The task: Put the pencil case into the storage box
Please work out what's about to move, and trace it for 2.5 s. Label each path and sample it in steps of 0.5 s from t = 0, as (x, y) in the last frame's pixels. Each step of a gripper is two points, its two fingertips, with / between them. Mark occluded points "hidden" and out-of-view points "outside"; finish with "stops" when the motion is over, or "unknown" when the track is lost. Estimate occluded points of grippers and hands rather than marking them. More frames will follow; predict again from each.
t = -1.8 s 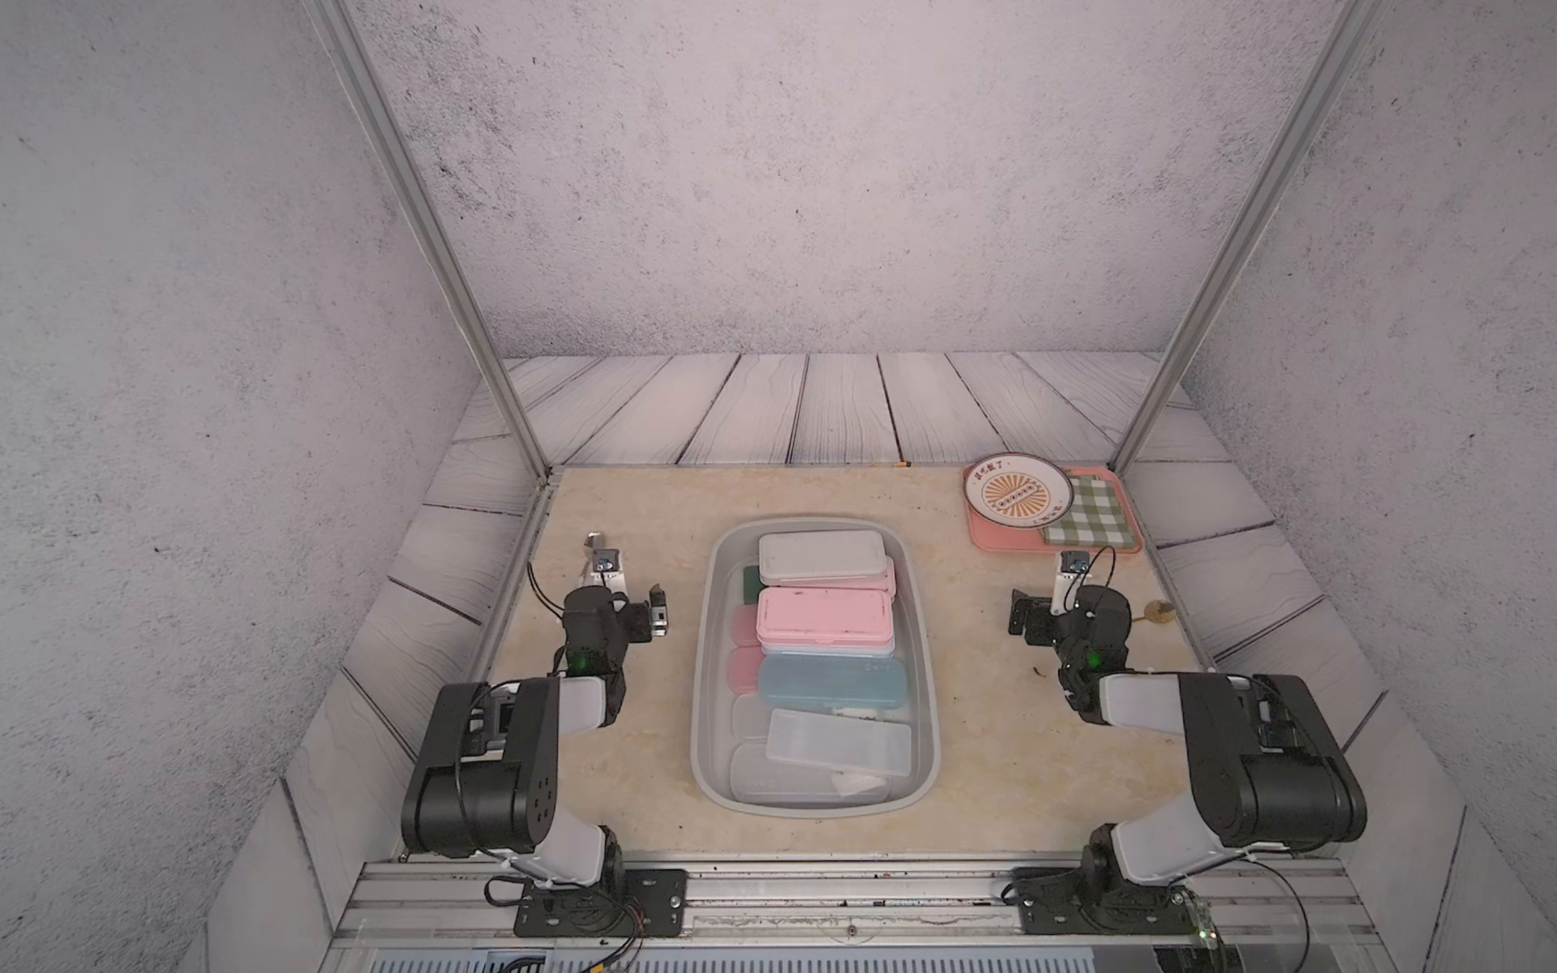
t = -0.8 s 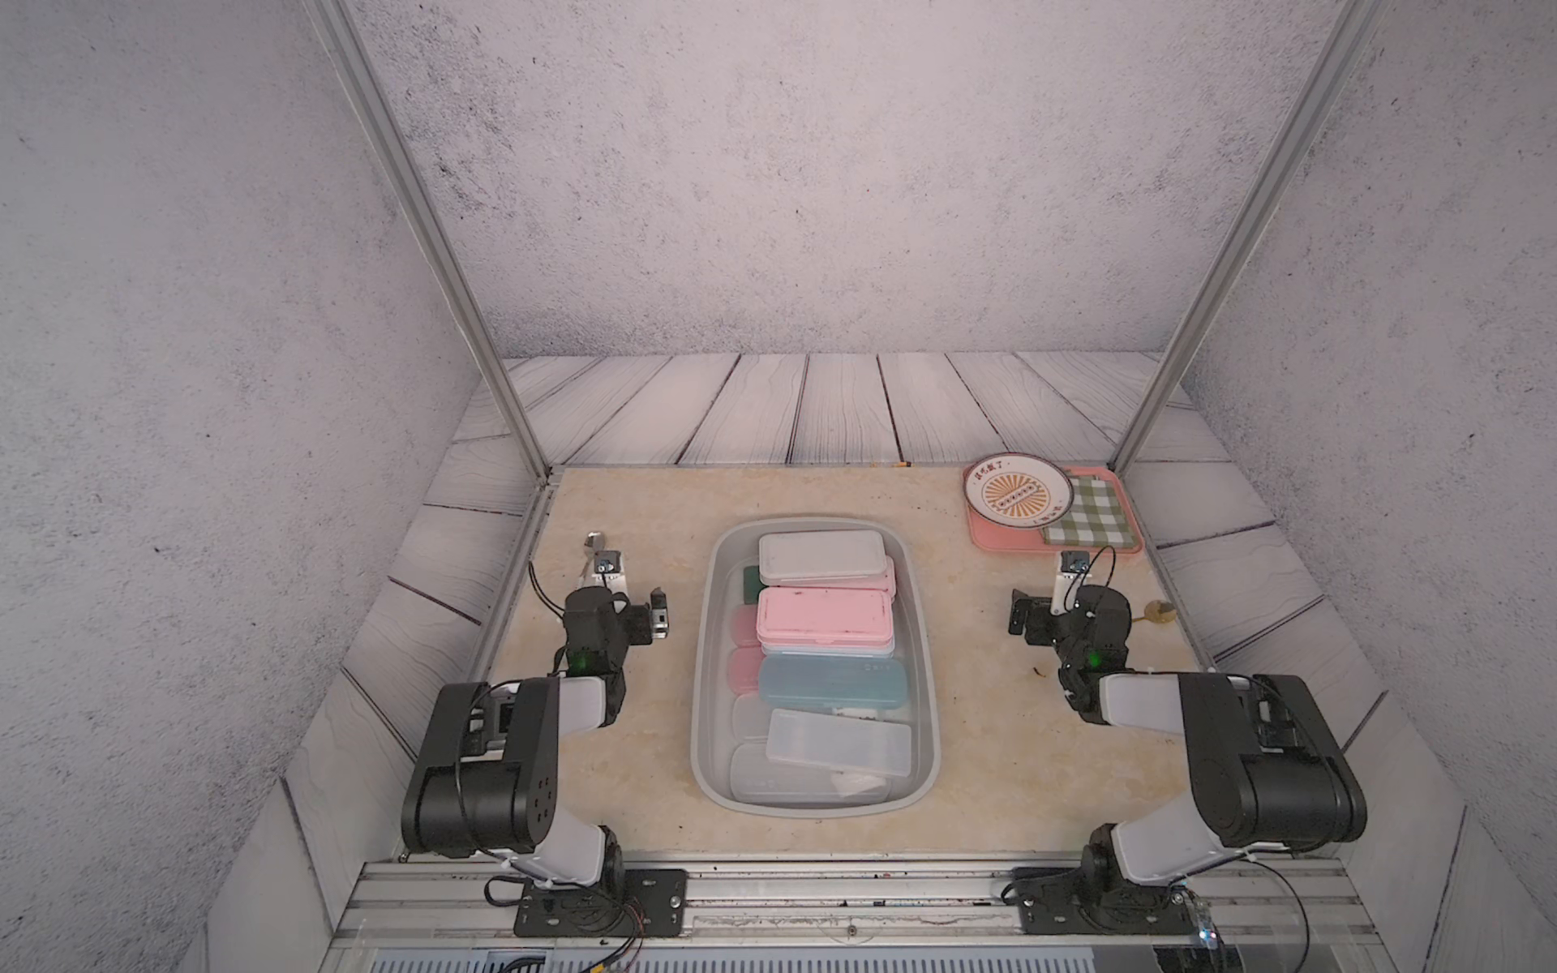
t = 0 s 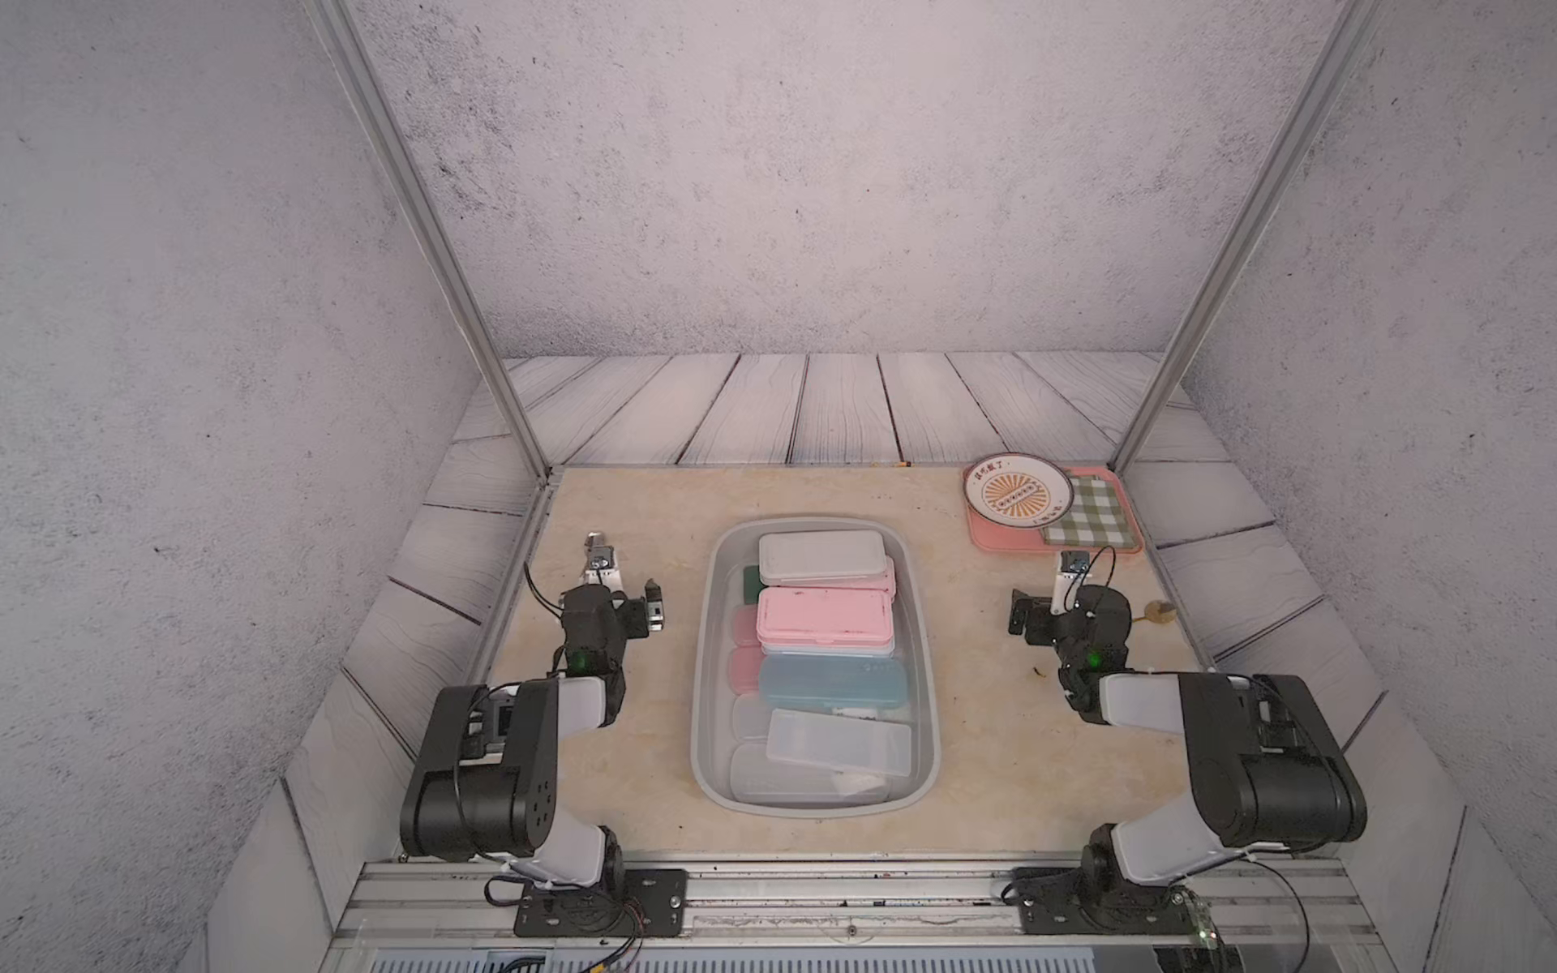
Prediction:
robot's left gripper: (588, 587)/(649, 582) (599, 563)/(658, 561) (602, 609)/(663, 600) (605, 623)/(666, 606) stops

